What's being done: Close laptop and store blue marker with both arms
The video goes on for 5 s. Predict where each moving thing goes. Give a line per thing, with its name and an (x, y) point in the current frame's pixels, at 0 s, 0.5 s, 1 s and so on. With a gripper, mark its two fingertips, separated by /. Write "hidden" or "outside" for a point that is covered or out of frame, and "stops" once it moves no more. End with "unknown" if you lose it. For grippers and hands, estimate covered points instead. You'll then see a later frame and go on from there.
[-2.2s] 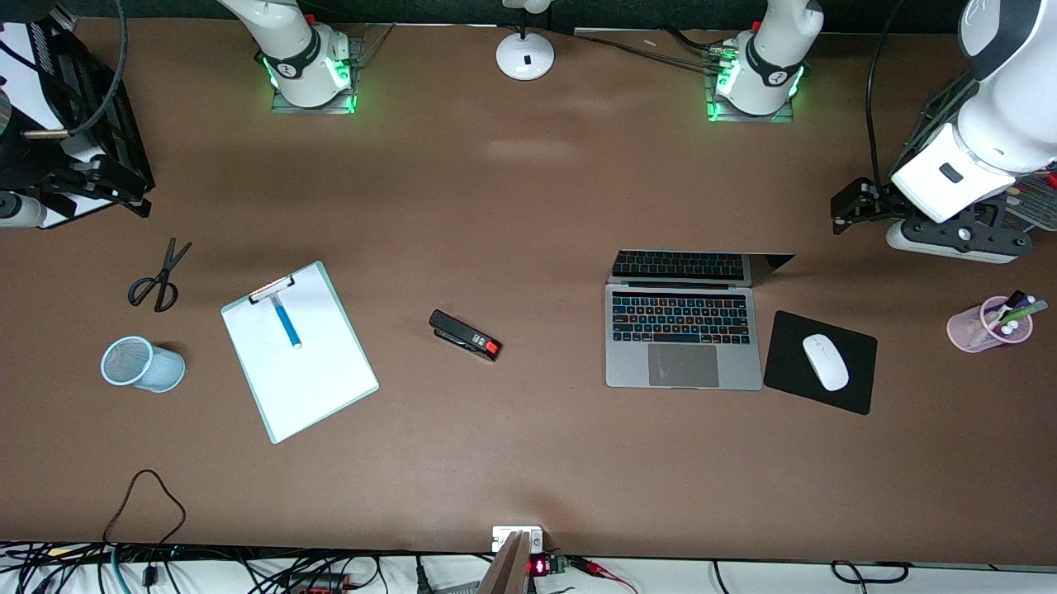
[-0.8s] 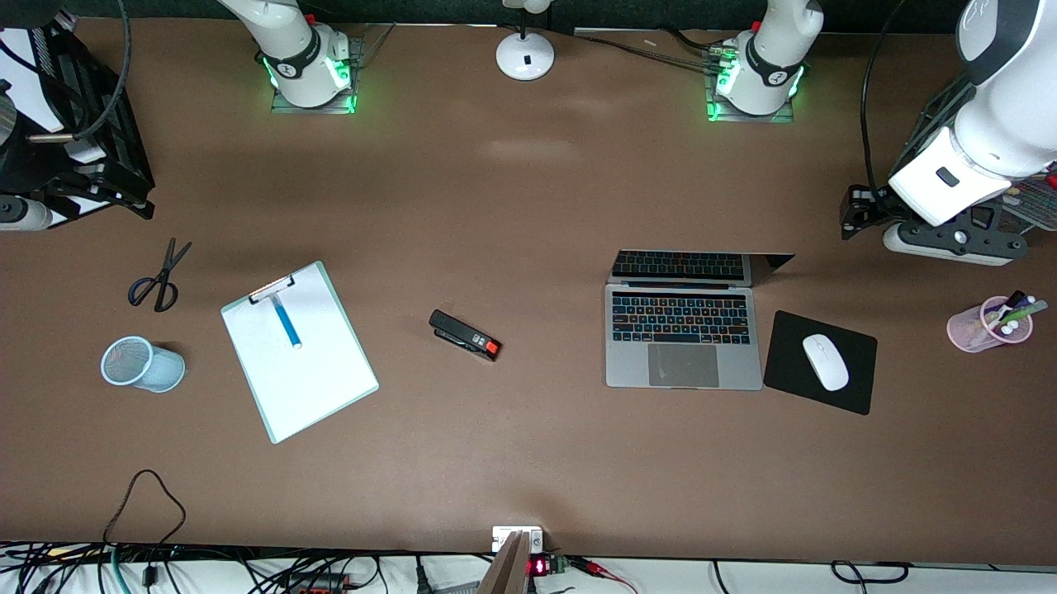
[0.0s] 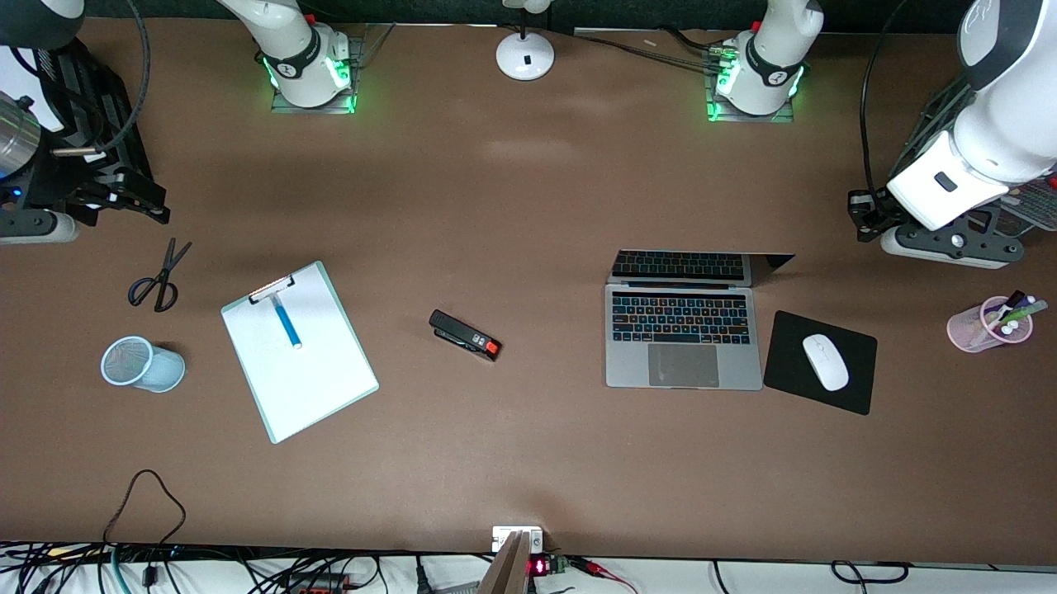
blue marker: (286, 320) (286, 320) (286, 320) (286, 320) (286, 320) (286, 320) (286, 320) (284, 326) (259, 331) (207, 330) (156, 328)
robot's left gripper: (860, 235)/(861, 235) (845, 215)/(845, 215) (789, 208)/(790, 208) (727, 216)/(728, 216) (709, 222)/(710, 222) (705, 231)/(705, 231) (702, 238)/(703, 238) (707, 251)/(708, 251) (702, 268)/(703, 268) (705, 290)/(706, 290) (713, 322)/(714, 322)
robot's right gripper: (97, 220)/(163, 218) (113, 235)/(177, 227) (175, 293)/(227, 275) (229, 316)/(273, 296) (251, 341)/(291, 318) (271, 344)/(297, 325) (281, 341)/(296, 329) (285, 339)/(292, 334) (266, 350)/(273, 343) (215, 342)/(222, 333) (166, 336)/(172, 326)

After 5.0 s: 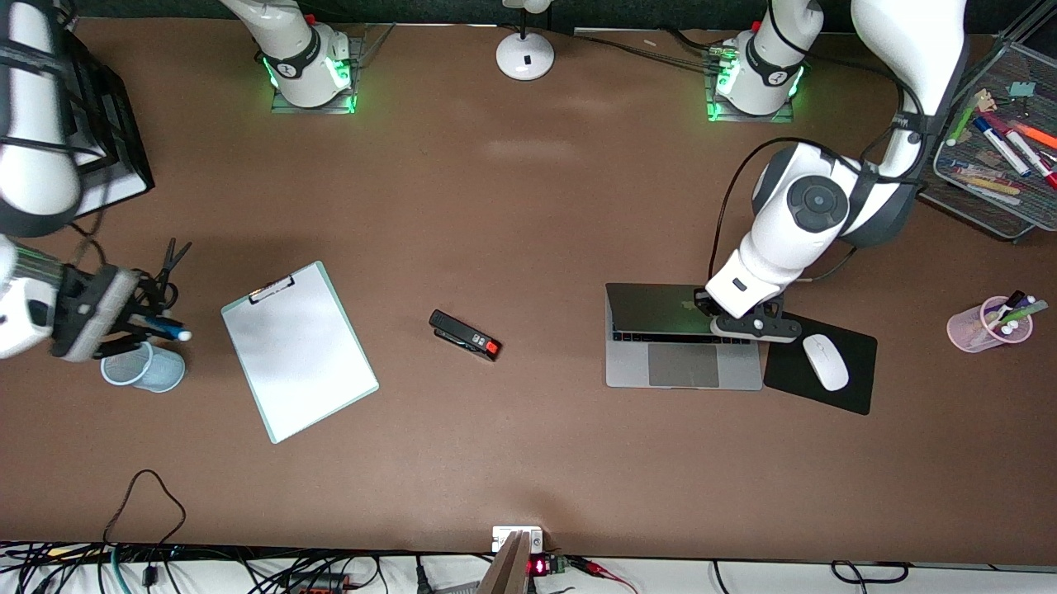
blue marker: (160, 328) (111, 324) (92, 335) (106, 348) (119, 353) (130, 356) (140, 358) stops
robot's left gripper: (714, 319)/(714, 320) (706, 345)/(707, 345) (699, 358)/(699, 358) (693, 365)/(694, 365) (690, 371)/(690, 371) (690, 372)/(691, 372) (700, 369)/(700, 369) (725, 327)/(725, 327) (731, 274)/(754, 276) (747, 241)/(808, 247) (819, 212)/(884, 223)
robot's right gripper: (173, 336)/(178, 326) (128, 331)/(133, 321) (107, 342)/(112, 332) (121, 353)/(126, 344) (129, 356)/(135, 347) (129, 361)/(140, 342) (113, 374)/(141, 328) (119, 377)/(143, 327) (105, 367)/(134, 314) (103, 337)/(148, 290) (121, 277)/(178, 247)

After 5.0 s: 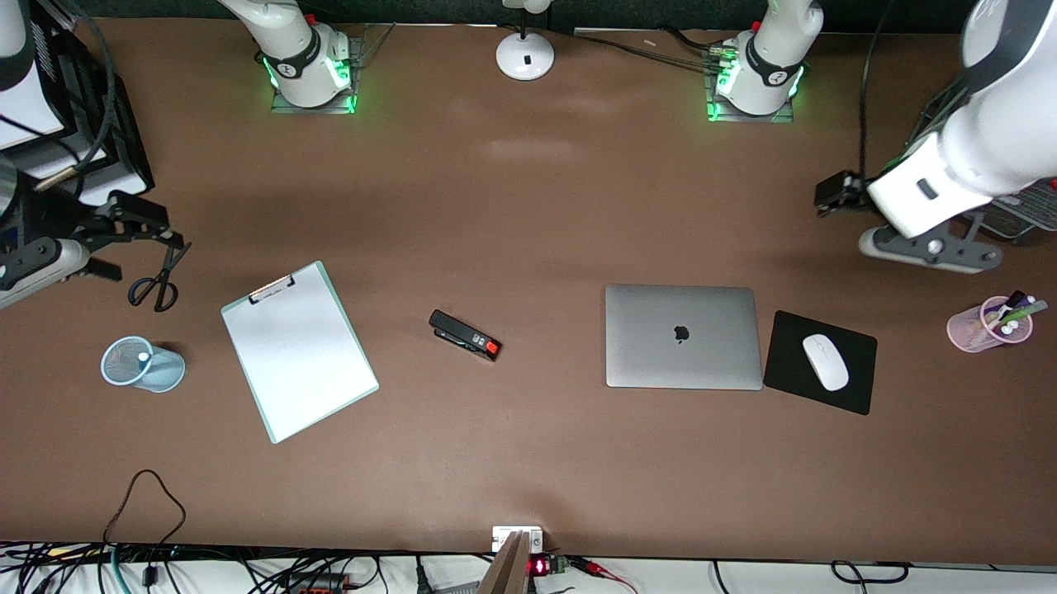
robot's left gripper: (822, 210)/(888, 221) (854, 196)/(919, 208) (856, 185)/(923, 197) (857, 186)/(924, 198) (860, 187)/(927, 198) (862, 187)/(929, 198) (862, 187)/(929, 198) (865, 187)/(933, 198) (871, 189)/(939, 199) (892, 186)/(959, 192) (893, 186)/(960, 192)
robot's right gripper: (123, 273)/(179, 245) (133, 224)/(196, 214) (127, 196)/(191, 192) (131, 178)/(192, 184) (121, 184)/(185, 186) (122, 188)/(187, 186) (128, 184)/(193, 180) (120, 180)/(186, 175) (92, 190)/(161, 186) (78, 192)/(148, 190) (78, 195)/(147, 193)

